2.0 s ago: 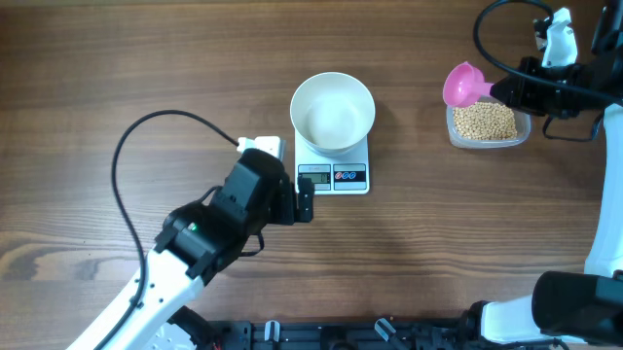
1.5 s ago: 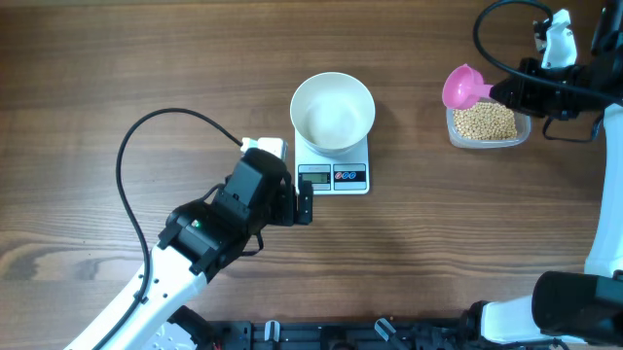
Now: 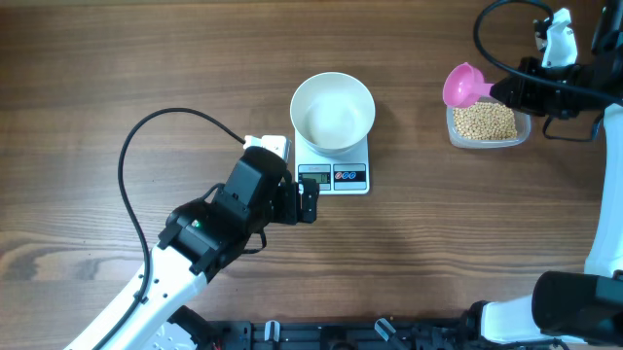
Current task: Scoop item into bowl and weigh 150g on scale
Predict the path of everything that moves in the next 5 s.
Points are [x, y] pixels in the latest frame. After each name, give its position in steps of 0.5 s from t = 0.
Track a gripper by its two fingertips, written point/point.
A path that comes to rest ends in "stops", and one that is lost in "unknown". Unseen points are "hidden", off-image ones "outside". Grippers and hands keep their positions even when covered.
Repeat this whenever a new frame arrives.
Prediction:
pink plastic scoop: [468, 87] [467, 90] [520, 112] [507, 108] [510, 109] [500, 116] [496, 118] [493, 119] [488, 118] [489, 120] [493, 121]
robot's right gripper: [493, 92]/[493, 92] [492, 95]/[492, 95] [535, 116]/[536, 116] [518, 112]/[519, 112] [519, 114]/[520, 114] [504, 121]/[504, 121] [503, 126]/[503, 126] [502, 130]/[502, 130] [499, 129]/[499, 129] [504, 133]/[504, 133] [516, 134]/[516, 134]

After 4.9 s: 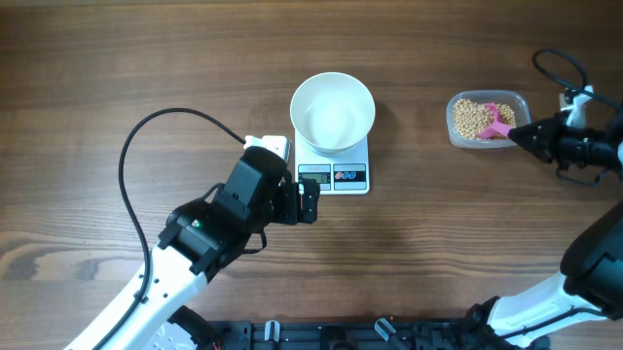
pink plastic scoop: [493, 122] [495, 119] [497, 117] [508, 105] [459, 90] [382, 85] [347, 87] [344, 85] [342, 83] [373, 89] [427, 101]
robot's right gripper: [510, 135]/[511, 135] [523, 139]/[523, 139] [525, 138]/[525, 138] [539, 126]/[538, 126] [493, 115]/[493, 115] [384, 90]/[384, 91] [375, 99]/[375, 99] [366, 101]/[367, 101] [358, 108]/[358, 108] [365, 98]/[365, 97] [499, 83]/[499, 83]

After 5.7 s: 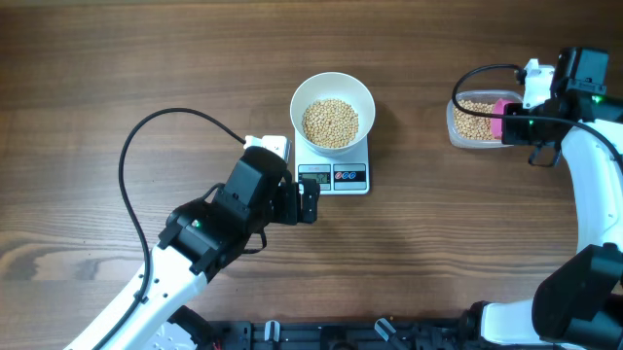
pink plastic scoop: [502, 119] [495, 119] [488, 120] [490, 116] [494, 118] [486, 103] [419, 81] [364, 73] [344, 80] [339, 81] [373, 83]
robot's right gripper: [513, 128]/[513, 128] [502, 128]/[503, 128] [492, 130]/[493, 130] [502, 130]/[502, 130] [517, 134]/[517, 134] [539, 125]/[539, 126] [490, 104]/[490, 104] [382, 94]/[382, 94] [365, 101]/[366, 100] [363, 98]/[363, 98] [373, 94]/[373, 94]

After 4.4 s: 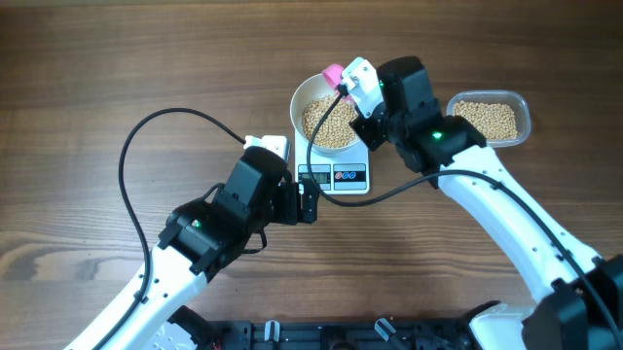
pink plastic scoop: [339, 81] [341, 80] [504, 98] [501, 109] [492, 118] [487, 122] [490, 120] [493, 116] [507, 114] [505, 119] [505, 119]
robot's right gripper: [360, 103]/[360, 103] [361, 102]/[361, 102] [514, 117]/[514, 117] [513, 128]/[514, 128] [483, 135]/[483, 135] [494, 135]/[495, 136] [501, 135]/[502, 135] [517, 134]/[517, 134] [532, 136]/[532, 136] stops

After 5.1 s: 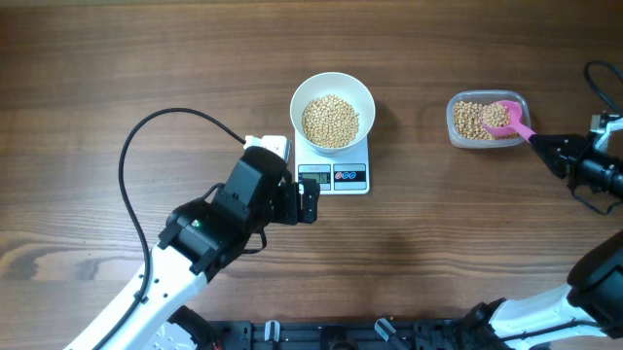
pink plastic scoop: [505, 120] [508, 99] [426, 90] [383, 90] [356, 91] [348, 90] [339, 89] [367, 69] [458, 29] [511, 31] [500, 75]
robot's right gripper: [531, 140]/[531, 140] [533, 126]/[533, 126] [459, 113]/[459, 113] [392, 92]/[392, 92] [376, 108]/[376, 108] [371, 111]/[371, 111] [363, 110]/[363, 110] [350, 117]/[350, 116] [511, 61]/[512, 61] [533, 41]/[534, 41] [504, 103]/[505, 103]

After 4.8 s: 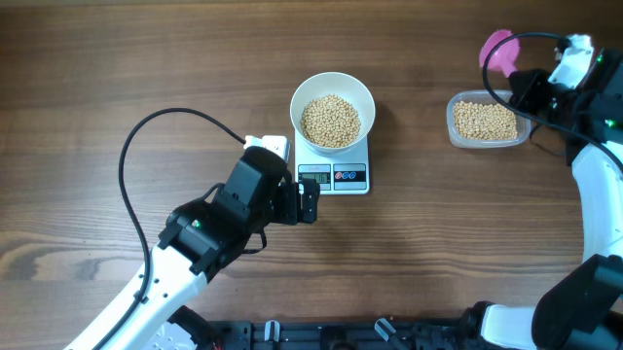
pink plastic scoop: [501, 54] [497, 106] [502, 121] [490, 122] [488, 121] [500, 116] [512, 100] [460, 88] [392, 77] [349, 82] [339, 88]
robot's right gripper: [512, 78]/[512, 78] [510, 125]/[511, 125] [511, 136]/[511, 136] [484, 139]/[484, 139] [499, 138]/[499, 138] [525, 134]/[525, 135] [540, 125]/[540, 125] [537, 119]/[537, 119] [429, 96]/[429, 96] [369, 99]/[369, 99] [374, 100]/[374, 100]

